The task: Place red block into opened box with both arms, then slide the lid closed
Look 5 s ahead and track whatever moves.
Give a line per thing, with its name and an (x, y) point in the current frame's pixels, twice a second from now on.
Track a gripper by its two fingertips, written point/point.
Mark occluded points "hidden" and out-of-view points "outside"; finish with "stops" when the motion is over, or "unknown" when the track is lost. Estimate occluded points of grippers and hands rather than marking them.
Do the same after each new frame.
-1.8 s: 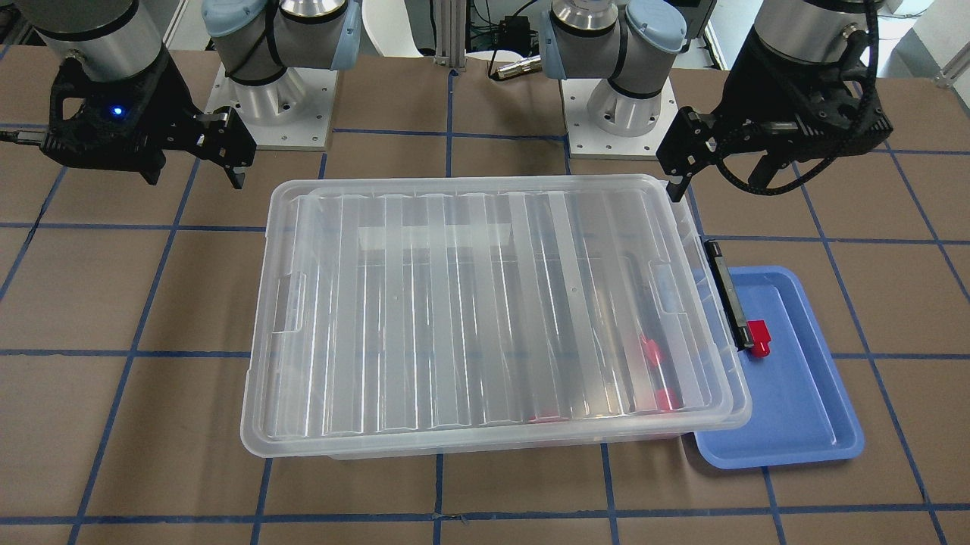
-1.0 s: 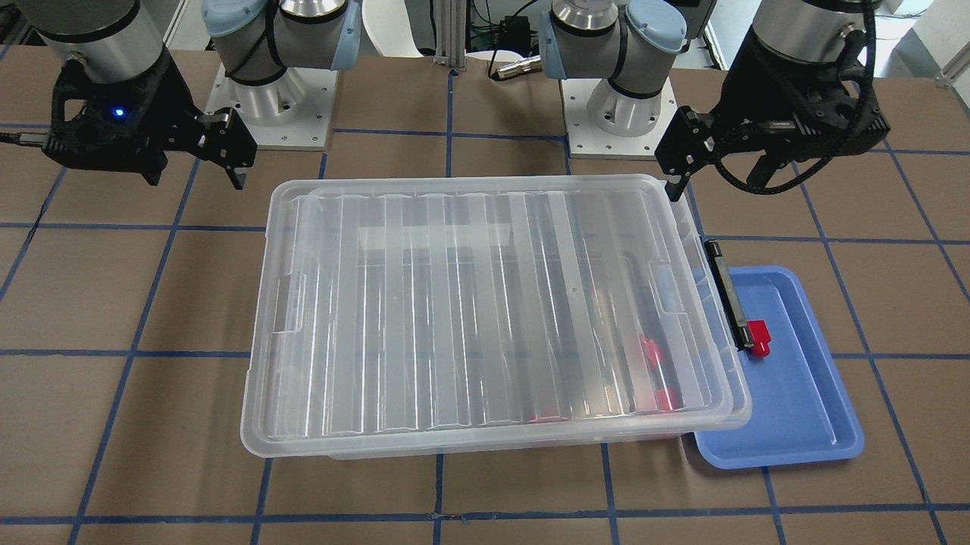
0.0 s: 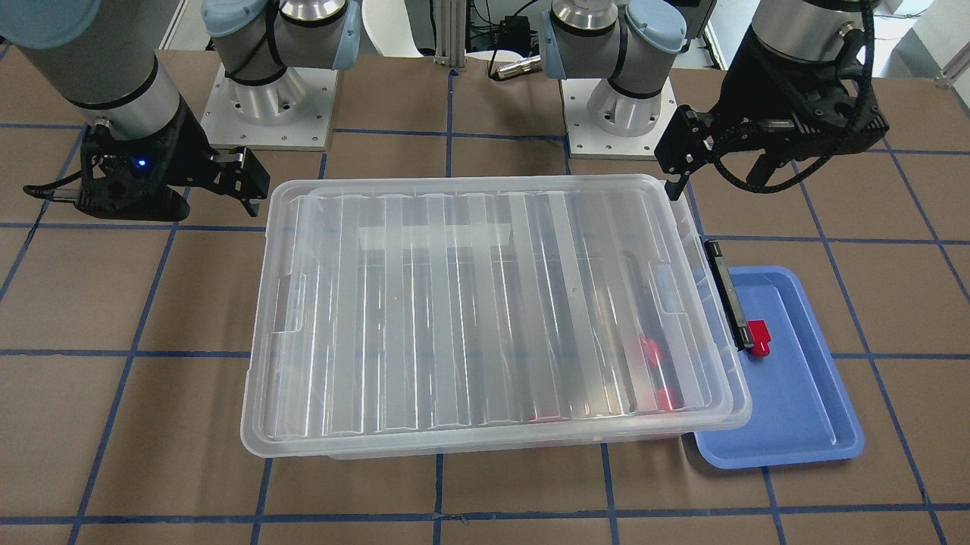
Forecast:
clear plastic lid: (482, 304) (482, 304) (481, 304) (472, 305) (463, 306) (447, 306) (426, 307) (405, 307) (382, 306) (357, 304) (346, 303)
red block: (758, 338) (758, 338) (758, 338) (758, 338) (758, 338) (758, 338) (758, 338) (758, 338) (763, 339) (772, 341) (783, 319)
robot's left gripper: (748, 188)/(673, 195) (748, 188)/(673, 194) (748, 188)/(673, 194) (751, 188)/(677, 195) (791, 219)/(720, 223) (829, 282)/(765, 282) (830, 310)/(776, 308) (796, 318)/(749, 320) (781, 325)/(738, 327) (762, 329)/(746, 331) (789, 314)/(772, 316)
robot's right gripper: (253, 212)/(178, 209) (262, 276)/(189, 275) (283, 317)/(212, 320) (279, 334)/(210, 338) (258, 339)/(188, 341) (234, 338)/(163, 337) (211, 338)/(139, 335) (190, 338)/(117, 332) (153, 335)/(79, 330) (126, 331)/(51, 327) (115, 330)/(39, 325)

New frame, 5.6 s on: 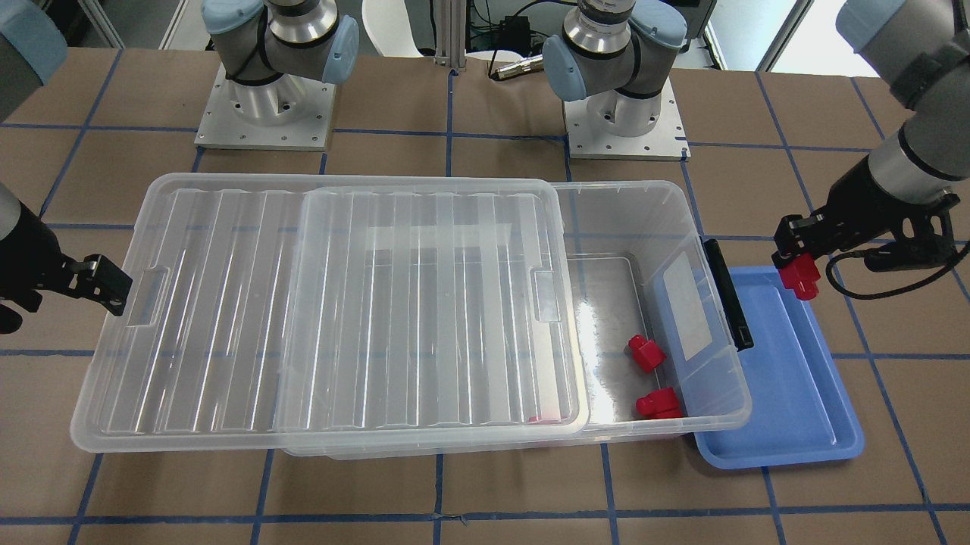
red block: (799, 276) (719, 280) (644, 286) (627, 304) (612, 319) stops
robot's left gripper: (794, 262)/(773, 264) (691, 253)/(669, 254) (646, 274)/(625, 274) (634, 284)/(615, 284) (637, 288)/(611, 288) (644, 288)/(612, 288) (684, 267)/(623, 269) (717, 206)/(642, 207) (726, 191)/(649, 191) (747, 186)/(671, 189) (741, 181)/(667, 185)
robot's right gripper: (118, 309)/(39, 304) (116, 246)/(31, 240) (125, 230)/(41, 225) (124, 232)/(40, 226) (127, 232)/(44, 226) (128, 230)/(45, 225) (119, 240)/(37, 235) (89, 255)/(10, 252) (92, 274)/(18, 272) (107, 271)/(38, 269) (117, 268)/(50, 267)

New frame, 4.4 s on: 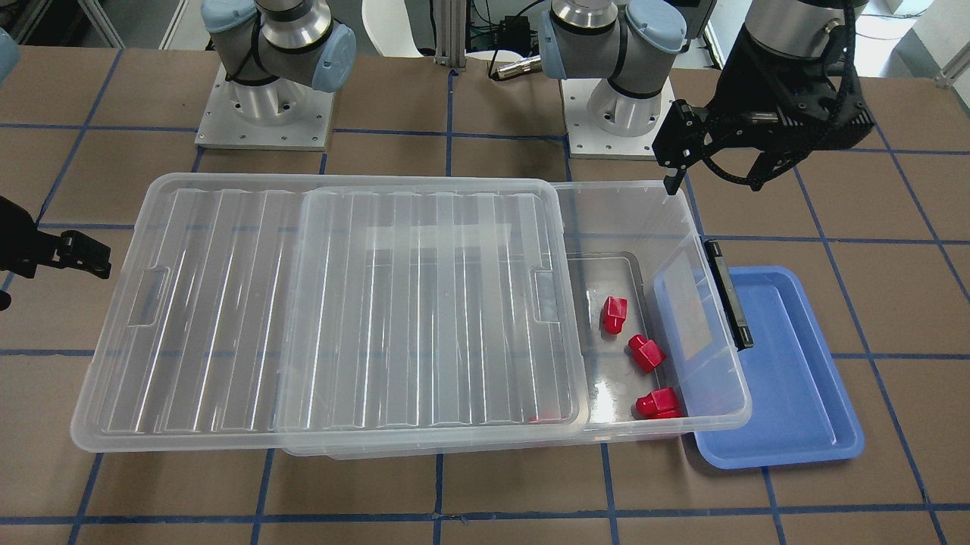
clear plastic lid: (343, 303) (350, 302) (358, 302) (365, 301) (397, 302) (429, 303) (461, 304) (480, 303) stops
robot's left gripper: (746, 187)/(671, 190) (742, 183)/(668, 186) (740, 179)/(665, 183) (738, 182)/(664, 185) (738, 183)/(664, 187) (740, 172)/(666, 176) stops
robot's right gripper: (103, 271)/(34, 270) (115, 269)/(48, 267) (129, 267)/(62, 266) (149, 266)/(83, 265) (181, 270)/(115, 266) (217, 272)/(151, 267) (243, 272)/(178, 265) (262, 271)/(197, 264) (266, 270)/(201, 263) (265, 270)/(200, 264) (244, 254)/(172, 247)

